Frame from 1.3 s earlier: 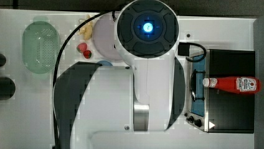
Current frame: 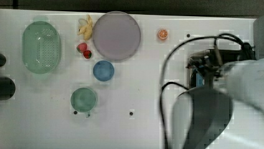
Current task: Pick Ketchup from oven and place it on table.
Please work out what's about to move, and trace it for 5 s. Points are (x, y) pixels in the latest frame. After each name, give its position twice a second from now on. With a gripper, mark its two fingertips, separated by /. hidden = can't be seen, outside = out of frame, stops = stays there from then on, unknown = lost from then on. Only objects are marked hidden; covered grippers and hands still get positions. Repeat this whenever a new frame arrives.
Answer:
red ketchup bottle: hidden (233, 85) (233, 85) (233, 84) (232, 84) (230, 82) (223, 72) hidden hidden hidden hidden
robot gripper: (225, 63)/(225, 90) (238, 71)/(236, 97) (241, 74)/(238, 98) (237, 75)/(234, 95) (235, 76)/(232, 92) (234, 75)/(230, 91) (227, 64)/(225, 81) (204, 42)/(203, 60) (168, 29)/(169, 46) (134, 40)/(135, 54) (136, 55)/(137, 66)

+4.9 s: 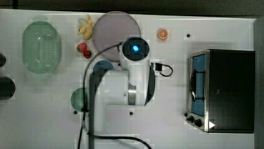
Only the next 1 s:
robot gripper: (135, 54)/(136, 65) (141, 59)/(141, 69) (138, 62)/(138, 72)

